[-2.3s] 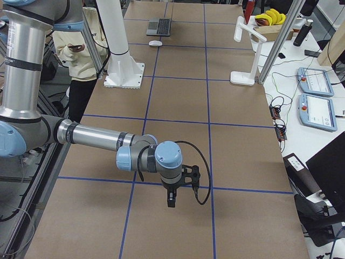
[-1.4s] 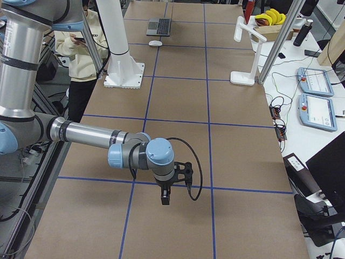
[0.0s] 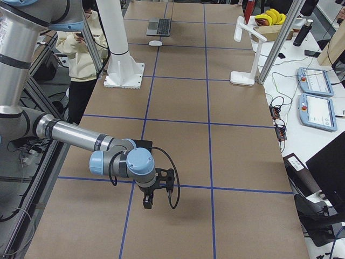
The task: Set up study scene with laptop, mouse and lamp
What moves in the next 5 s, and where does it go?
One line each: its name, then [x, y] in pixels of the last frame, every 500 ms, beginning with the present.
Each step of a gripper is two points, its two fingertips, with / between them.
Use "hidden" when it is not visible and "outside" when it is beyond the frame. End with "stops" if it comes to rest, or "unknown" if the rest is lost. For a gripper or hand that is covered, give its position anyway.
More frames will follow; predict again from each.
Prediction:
grey laptop: [160, 26] [161, 26] [162, 25] [165, 25] [173, 25] [181, 28] [188, 32] [191, 40] [194, 48] [199, 53] [205, 58]
robot's left gripper: outside/[177, 1] [168, 4]/[176, 6] [172, 7]/[176, 8] [177, 9]/[178, 9] [183, 8]/[183, 8] [194, 4]/[194, 4] [200, 7]/[201, 7] [204, 14]/[204, 14] [211, 20]/[212, 20] [216, 30]/[216, 31] [222, 37]/[223, 38]
robot's right gripper: [153, 183]/[151, 203] [151, 181]/[149, 202] [149, 181]/[147, 201] [149, 180]/[147, 200] [147, 179]/[145, 199] [147, 180]/[145, 200] [147, 180]/[145, 200] [144, 180]/[142, 200] [141, 180]/[139, 200] stops

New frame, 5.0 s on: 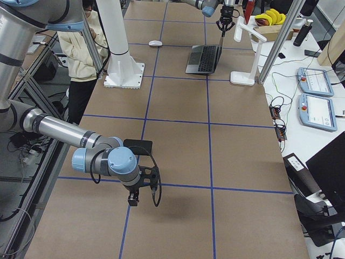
grey laptop: [205, 58] [206, 63] [206, 66] stops
robot's left gripper: [222, 37]/[223, 38] [223, 44]/[224, 44] [222, 48]/[223, 48] [214, 43]/[222, 43] [214, 23]/[225, 21] [212, 10]/[220, 7] [204, 6]/[207, 6] [201, 1]/[202, 5] [198, 1]/[198, 5] stops
robot's right gripper: [139, 180]/[137, 201] [139, 180]/[137, 200] [139, 180]/[137, 200] [139, 180]/[137, 200] [139, 180]/[136, 200] [144, 182]/[142, 202] [146, 190]/[143, 210] [148, 183]/[145, 203] [144, 166]/[143, 184] [141, 160]/[143, 178] [144, 153]/[146, 170]

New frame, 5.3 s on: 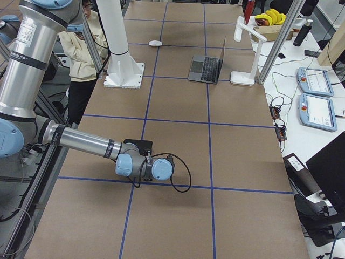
robot's right gripper: [144, 155]/[144, 172] [144, 150]/[144, 167] [142, 137]/[144, 153] [135, 145]/[134, 161] [140, 142]/[139, 157] [139, 140]/[139, 155] [139, 139]/[139, 154] [139, 144]/[139, 149] [140, 143]/[140, 143] [142, 141]/[142, 141] [139, 141]/[139, 146]

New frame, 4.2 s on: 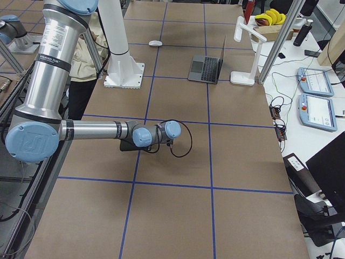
black mouse pad: [135, 144] [135, 144] [135, 145] [135, 145] [135, 145] [135, 143] [134, 142] [139, 139] [154, 129] [176, 115] [185, 102]
robot's right gripper: [141, 141]/[141, 141] [142, 142]/[142, 142] [138, 139]/[139, 149] [139, 136]/[140, 151] [139, 138]/[140, 153] [139, 137]/[140, 151] [139, 140]/[139, 145] [142, 140]/[142, 140] [160, 128]/[160, 128] [182, 111]/[182, 111] [201, 94]/[201, 94]

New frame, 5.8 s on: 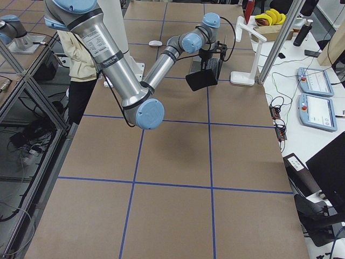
black mouse pad: [201, 80] [203, 84] [200, 100] [199, 103] stops
robot's left gripper: outside outside outside outside outside/[197, 2] [187, 9]/[189, 12] [176, 27]/[179, 31] [163, 40]/[164, 45] [158, 40]/[157, 46] [158, 36]/[157, 42] [159, 39]/[158, 45]
robot's right gripper: [203, 73]/[203, 73] [203, 76]/[203, 76] [204, 73]/[204, 80] [203, 75]/[202, 85] [198, 91]/[198, 101] [192, 106]/[195, 116] [188, 117]/[192, 127] [187, 120]/[192, 130] [190, 122]/[194, 133] stops

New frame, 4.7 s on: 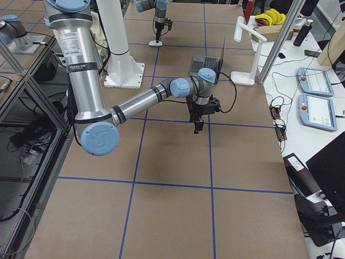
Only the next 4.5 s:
white computer mouse: [155, 43] [154, 43] [152, 43] [149, 44] [148, 44] stops
robot's left gripper: [159, 37]/[157, 43] [159, 41]/[158, 46] [157, 41]/[156, 47] [153, 42]/[151, 48] [149, 40]/[149, 46] [147, 40]/[150, 46] [150, 38]/[157, 43] [146, 40]/[153, 45] [142, 43]/[150, 47] [144, 45]/[149, 48]

